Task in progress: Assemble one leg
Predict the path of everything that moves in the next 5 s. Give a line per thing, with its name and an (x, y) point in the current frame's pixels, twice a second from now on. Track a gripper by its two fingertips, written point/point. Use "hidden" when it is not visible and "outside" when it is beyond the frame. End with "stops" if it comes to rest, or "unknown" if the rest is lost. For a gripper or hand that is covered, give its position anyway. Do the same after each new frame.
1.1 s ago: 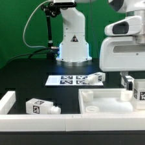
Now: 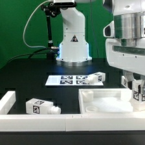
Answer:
gripper: (133, 89)/(142, 92) (125, 88)/outside (123, 90)/outside (129, 92)/outside (133, 91)/outside (140, 88)/outside (136, 89)/outside (132, 91)/outside (131, 95)/outside (136, 94)/outside (139, 93)/outside

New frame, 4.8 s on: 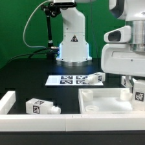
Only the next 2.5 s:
white table leg with tags: (140, 96) (140, 96) (139, 96) (139, 96) (140, 97) (133, 96)
white square tabletop: (111, 103) (111, 103) (111, 103) (111, 103) (111, 103) (107, 100)
gripper: (137, 93)/outside (140, 93)/outside (127, 93)/outside (127, 93)/outside (136, 93)/outside (132, 92)/(144, 93)

